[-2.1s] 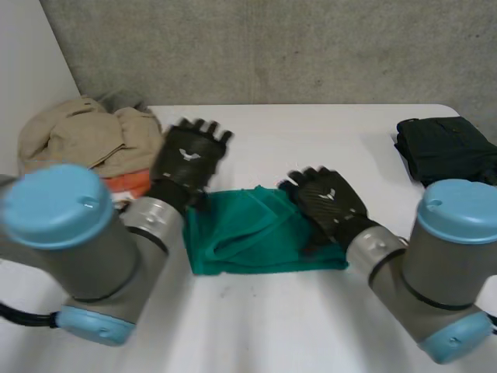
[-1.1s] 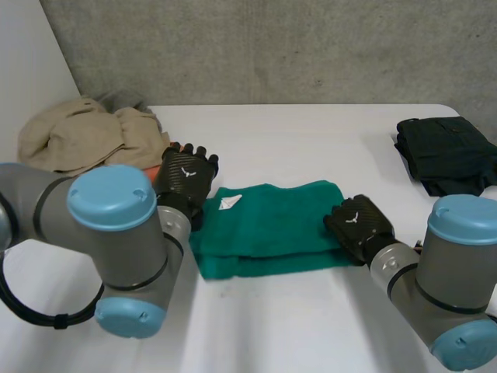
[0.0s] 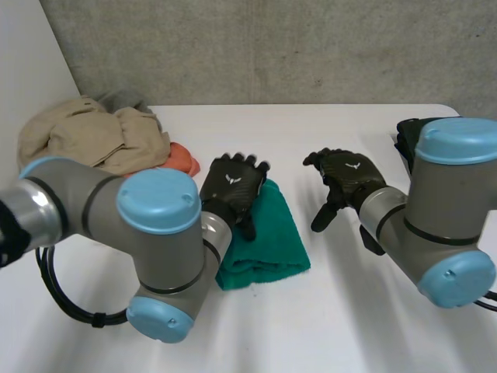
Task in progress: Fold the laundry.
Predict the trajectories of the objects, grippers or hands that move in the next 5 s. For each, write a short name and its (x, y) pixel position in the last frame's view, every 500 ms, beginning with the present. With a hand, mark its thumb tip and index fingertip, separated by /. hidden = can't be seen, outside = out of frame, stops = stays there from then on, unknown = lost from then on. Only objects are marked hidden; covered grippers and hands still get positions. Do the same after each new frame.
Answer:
green towel: (256, 237) (248, 237) (241, 238) (251, 212) (274, 169) (354, 129) (458, 120) (466, 139) stops
khaki trousers: (92, 142) (92, 142) (92, 142) (92, 142) (92, 142) (92, 142) (92, 142) (92, 142) (92, 142) (93, 141) (138, 152)
left robot hand: (250, 236)/(266, 165) (238, 225)/(265, 152) (225, 214)/(265, 139) (218, 205)/(263, 128) (214, 197)/(260, 117) (210, 191)/(255, 109) (210, 189)/(251, 106) (211, 186)/(252, 102) (185, 143)/(213, 51) (116, 139)/(131, 80) (146, 169)/(162, 128)
right robot hand: (316, 228)/(305, 162) (293, 254)/(274, 188) (270, 281)/(244, 213) (270, 250)/(245, 190) (285, 182)/(267, 135) (367, 132)/(356, 91) (478, 119)/(468, 75) outside outside outside (373, 232)/(346, 162)

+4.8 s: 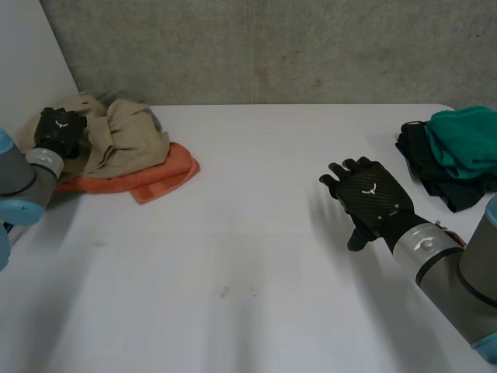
khaki trousers: (95, 141) (202, 169) (258, 229) (258, 229) (258, 226) (259, 223) (260, 219) (188, 158) (231, 220) (234, 222) (252, 220)
orange towel: (127, 170) (114, 159) stops
left robot hand: (75, 155)/(85, 123) (253, 190)/(279, 136) (203, 153)/(219, 72) (166, 225)/(179, 162) (179, 233)/(190, 184) (194, 222)/(202, 185) (210, 211)/(214, 186) (185, 61)/(196, 44) (251, 195)/(268, 173) (237, 202)/(256, 171) (217, 218)/(249, 141)
right robot hand: (353, 247)/(322, 179) (404, 210)/(382, 138) (394, 179)/(368, 105) (271, 199)/(229, 142) (254, 191)/(216, 148) (255, 179)/(227, 148) (256, 167)/(238, 148) (343, 67)/(326, 46) (326, 201)/(291, 140) (325, 222)/(302, 165) (337, 203)/(326, 170)

